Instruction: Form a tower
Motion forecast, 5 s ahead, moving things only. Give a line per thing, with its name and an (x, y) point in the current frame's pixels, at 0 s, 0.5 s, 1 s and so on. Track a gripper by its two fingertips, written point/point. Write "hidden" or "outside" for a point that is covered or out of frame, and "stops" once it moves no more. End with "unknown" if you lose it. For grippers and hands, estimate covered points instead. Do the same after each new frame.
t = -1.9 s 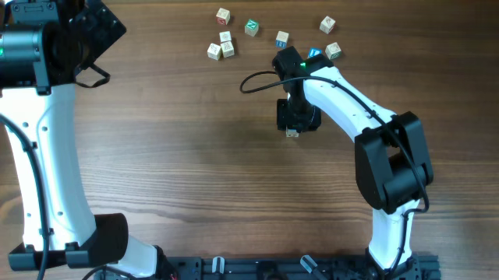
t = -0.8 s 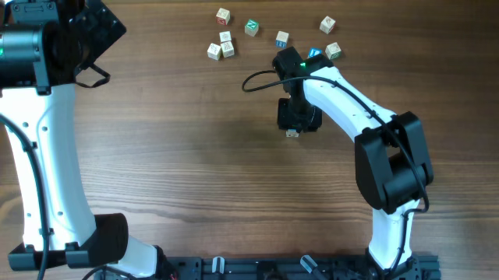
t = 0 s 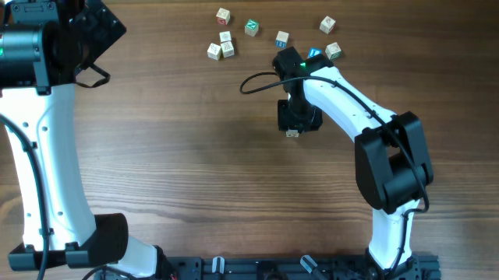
robot's right gripper: (287, 129)/(304, 129) (287, 131)/(305, 130) (287, 131)/(305, 131) (287, 131)/(305, 131) (277, 122)/(306, 120) (283, 92)/(294, 92) (295, 102)/(295, 102) (294, 104)/(294, 104) (293, 106)/(293, 106) stops

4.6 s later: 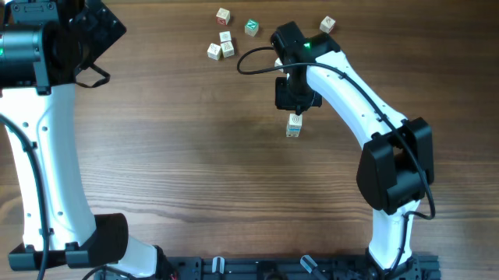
robot's right gripper: (293, 108)/(293, 108) (292, 110)/(292, 110) (291, 111)/(291, 111) (290, 110)/(290, 110) (285, 104)/(285, 104) (280, 115)/(280, 115) (284, 114)/(284, 114) (287, 114)/(287, 114) (282, 100)/(282, 100) (320, 108)/(320, 108) (314, 118)/(314, 118)

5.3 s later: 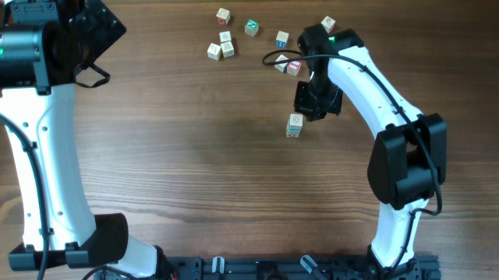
robot's right gripper: (309, 119)/(310, 119) (306, 118)/(306, 118) (305, 117)/(305, 118) (305, 117)/(305, 117) (305, 120)/(305, 120) (304, 120)/(304, 120) (308, 115)/(308, 115) (288, 102)/(289, 102) (283, 114)/(283, 114) (284, 118)/(285, 118) (285, 119)/(285, 119)

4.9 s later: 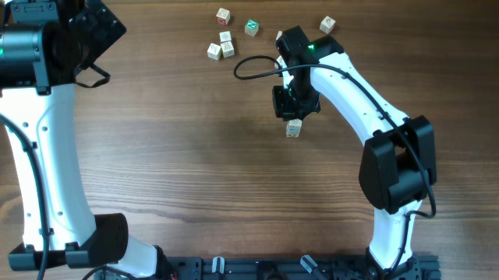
blue letter L block: hidden hidden (313, 56) (314, 59) (329, 68) (368, 69) (329, 93) (297, 112) stops
robot's right gripper: (285, 119)/(285, 119) (279, 114)/(279, 114) (299, 35)/(325, 37) (306, 49)/(317, 53) (318, 59)/(328, 61) (359, 61)/(373, 64) (303, 97)/(314, 98) (291, 106)/(301, 108) stops

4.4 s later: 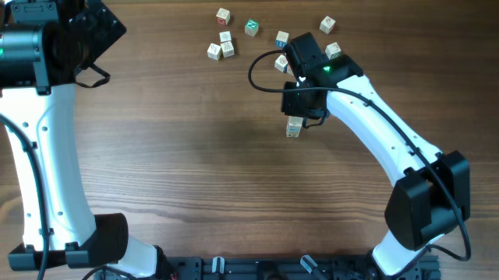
robot's right gripper: (291, 108)/(302, 109) (289, 108)/(303, 110) (284, 109)/(310, 112) (282, 50)/(328, 62) (272, 96)/(312, 104) (280, 109)/(307, 114) (282, 110)/(304, 114) (283, 108)/(305, 112) (284, 108)/(307, 112) (282, 110)/(308, 114) (277, 110)/(314, 116)

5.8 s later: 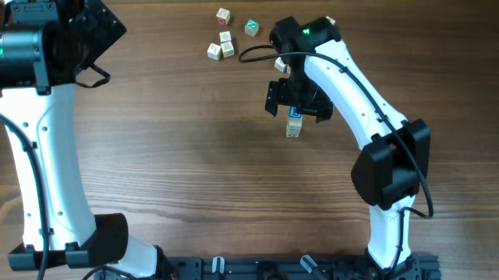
robot's right gripper: (277, 115)/(316, 120) (277, 115)/(316, 121) (278, 112)/(309, 115) (282, 110)/(305, 112) (282, 108)/(305, 111) (285, 113)/(303, 115) (287, 114)/(301, 115) (289, 115)/(300, 117) stops

